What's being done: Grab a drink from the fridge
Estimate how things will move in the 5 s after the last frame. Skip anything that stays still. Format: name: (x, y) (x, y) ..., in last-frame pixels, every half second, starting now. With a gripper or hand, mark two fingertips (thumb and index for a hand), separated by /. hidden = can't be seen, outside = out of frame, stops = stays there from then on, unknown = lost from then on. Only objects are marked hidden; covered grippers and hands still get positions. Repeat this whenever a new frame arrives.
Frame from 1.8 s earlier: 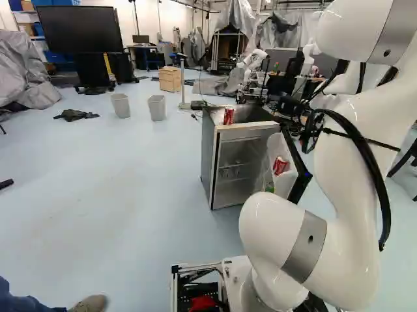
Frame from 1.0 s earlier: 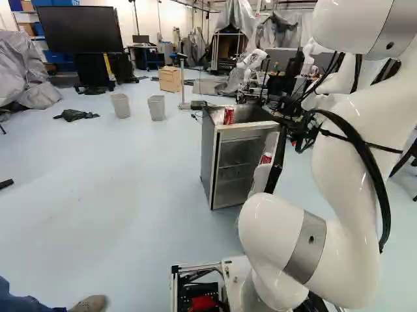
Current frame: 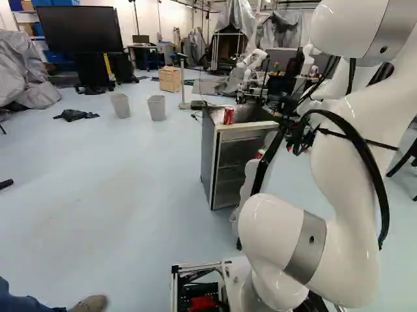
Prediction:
black mini fridge door: (257, 184) (257, 184) (257, 184) (255, 183) (253, 181) (251, 179) (250, 177) (248, 175) (248, 174) stops
robot's right gripper: (289, 152)/(315, 166) (285, 152)/(311, 166) (282, 152)/(308, 166) (279, 152)/(305, 166) (274, 152)/(300, 164) (269, 151)/(295, 162) (264, 150)/(289, 161) (258, 149)/(283, 159) (253, 148)/(278, 157) (248, 147)/(272, 155) (243, 146)/(267, 153)

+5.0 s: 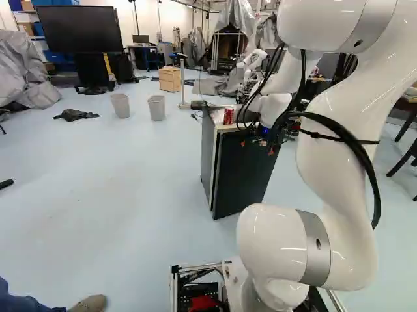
robot's right gripper: (243, 146)/(267, 153) (239, 144)/(262, 152) (234, 143)/(258, 150) (230, 143)/(253, 148) (229, 143)/(252, 149) (232, 147)/(256, 153) (235, 141)/(260, 147) (232, 131)/(257, 136) (226, 117)/(250, 120) (223, 107)/(248, 109) (220, 100)/(245, 100)

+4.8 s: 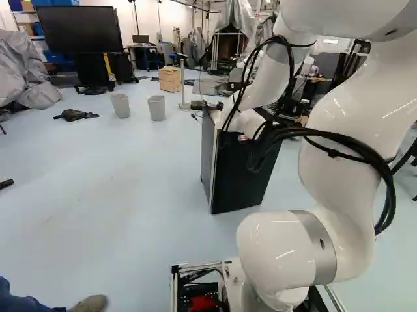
robot's right gripper: (221, 103)/(246, 104) (217, 96)/(242, 95) (217, 105)/(241, 104) (216, 104)/(240, 103) (215, 109)/(238, 108) (216, 109)/(239, 108) (216, 109)/(238, 108) (216, 108)/(237, 108) (216, 108)/(237, 108) (221, 107)/(231, 107) (222, 103)/(231, 103)

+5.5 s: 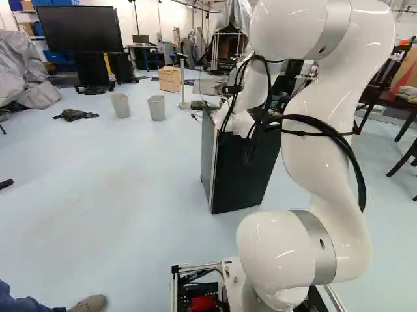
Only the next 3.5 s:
human hand: outside outside outside outside outside (18, 159)/(18, 153) (39, 116)/(31, 111) (53, 123)/(50, 117)
robot's right gripper: (223, 98)/(231, 98) (222, 98)/(231, 98) (222, 101)/(231, 101) (222, 107)/(231, 106) (222, 118)/(232, 118) (223, 129)/(233, 129) (223, 137)/(234, 136) (223, 139)/(234, 138)

